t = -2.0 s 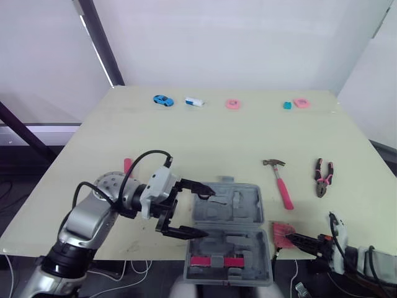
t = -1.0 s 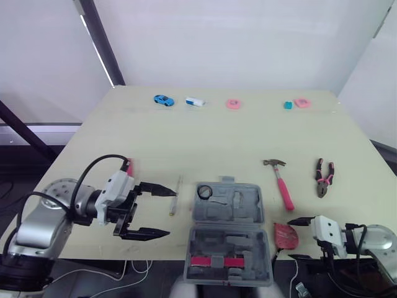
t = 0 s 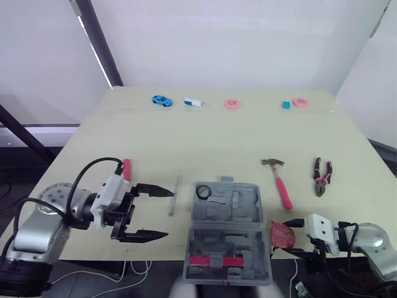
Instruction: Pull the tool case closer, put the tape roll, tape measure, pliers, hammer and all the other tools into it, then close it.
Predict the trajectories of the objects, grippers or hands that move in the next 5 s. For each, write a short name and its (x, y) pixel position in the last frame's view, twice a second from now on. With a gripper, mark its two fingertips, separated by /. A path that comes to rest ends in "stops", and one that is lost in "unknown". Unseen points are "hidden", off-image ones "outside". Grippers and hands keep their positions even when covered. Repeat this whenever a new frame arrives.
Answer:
pink tape measure: (282, 235) (283, 192) (271, 193) (258, 194) (248, 195) (248, 195) (249, 194) (248, 195) stops
left gripper: (175, 195)/(169, 234) (179, 189)/(177, 227) (179, 188)/(180, 224) (179, 186)/(183, 221) (179, 185)/(185, 219) (180, 185)/(185, 220) (180, 186)/(185, 220) (180, 185)/(184, 220) (180, 185)/(184, 220) (180, 185)/(183, 220) (163, 187)/(171, 215)
right gripper: (281, 225)/(280, 248) (282, 182)/(283, 206) (269, 185)/(272, 205) (257, 187)/(260, 203) (248, 189)/(250, 201) (248, 184)/(249, 193) (249, 180)/(249, 186) (248, 182)/(248, 187) (247, 185)/(247, 190) (246, 189)/(245, 193) (266, 192)/(264, 195)

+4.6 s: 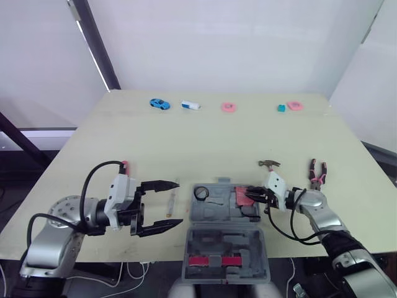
pink and black pliers: (318, 178) (319, 178) (320, 178) (321, 178) (321, 178) (321, 178) (321, 178) (321, 178) (320, 177) (305, 175) (275, 176)
left gripper: (180, 185)/(183, 220) (158, 187)/(168, 213) (137, 189)/(152, 207) (107, 199)/(129, 208) (106, 201)/(128, 211) (147, 185)/(162, 205) (189, 166)/(196, 197) (202, 164)/(207, 199) (203, 165)/(207, 200) (198, 167)/(201, 202) (186, 174)/(186, 209)
right gripper: (246, 189)/(245, 194) (271, 192)/(269, 196) (296, 195)/(293, 198) (343, 213)/(332, 216) (374, 222)/(348, 223) (348, 199)/(323, 200) (331, 181)/(305, 181) (328, 180)/(305, 180) (325, 180)/(310, 180) (312, 178)/(306, 181) (288, 177)/(284, 185)

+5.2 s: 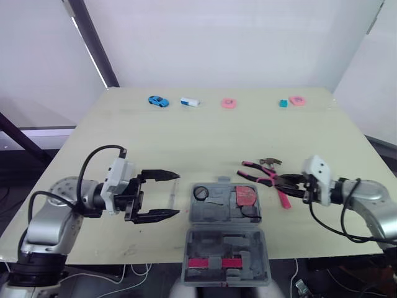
pink and black pliers: (263, 176) (246, 189) (229, 201) (217, 209) (215, 210) (216, 211) stops
left gripper: (181, 176)/(181, 211) (176, 180)/(175, 214) (170, 184)/(170, 218) (167, 187)/(166, 220) (168, 187)/(167, 220) (170, 189)/(169, 221) (172, 188)/(171, 220) (173, 189)/(173, 223) (174, 184)/(178, 214) (150, 188)/(164, 206) (142, 195)/(157, 214)
right gripper: (278, 177)/(275, 187) (259, 187)/(258, 196) (241, 198)/(240, 205) (228, 205)/(228, 212) (224, 206)/(224, 215) (218, 204)/(218, 217) (219, 204)/(220, 207) (218, 207)/(218, 210) (225, 204)/(226, 207) (294, 184)/(292, 187) (313, 197)/(304, 206)

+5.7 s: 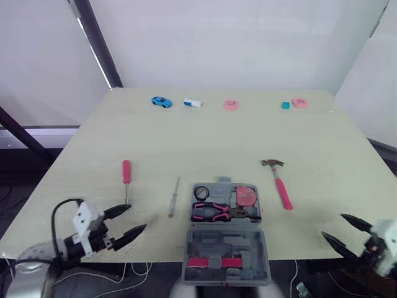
pink tape measure: (246, 196) (246, 196) (246, 196) (246, 196) (246, 196) (245, 193) (246, 186) (244, 177) (246, 174) stops
pink and black pliers: (218, 212) (218, 212) (218, 212) (218, 212) (218, 212) (218, 209) (219, 200) (220, 192) (221, 188) stops
gray tool case: (226, 233) (226, 233) (226, 233) (226, 233) (226, 233) (225, 229) (225, 220) (228, 210) (227, 205) stops
black tape roll: (201, 193) (201, 193) (201, 193) (201, 193) (201, 193) (201, 190) (202, 181) (202, 176) (205, 171) stops
left gripper: (131, 205)/(147, 224) (166, 222)/(170, 229) (181, 229)/(181, 231) (185, 228)/(185, 230) (192, 225)/(192, 227) (194, 221)/(194, 223) (195, 210)/(195, 212) (198, 204)/(198, 205) (198, 197)/(198, 198) stops
right gripper: (340, 214)/(321, 232) (289, 220)/(284, 227) (264, 225)/(264, 227) (257, 226)/(258, 228) (255, 225)/(256, 227) (255, 222)/(256, 224) (253, 214)/(254, 215) (254, 202)/(254, 204) (254, 199)/(254, 200) stops

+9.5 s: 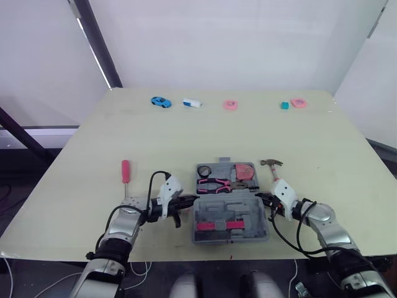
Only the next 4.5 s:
left gripper: (200, 196)/(200, 197) (199, 198)/(199, 199) (200, 198)/(200, 199) (158, 204)/(167, 207) (117, 211)/(134, 215) (76, 217)/(101, 223) (104, 207)/(132, 210) (132, 197)/(164, 198) (158, 195)/(184, 195) (165, 195)/(175, 195)
right gripper: (254, 194)/(255, 196) (254, 194)/(254, 196) (254, 196)/(255, 197) (302, 211)/(295, 212) (349, 226)/(334, 227) (396, 241)/(374, 242) (349, 215)/(334, 229) (300, 189)/(293, 216) (278, 180)/(274, 210) (277, 183)/(272, 214)

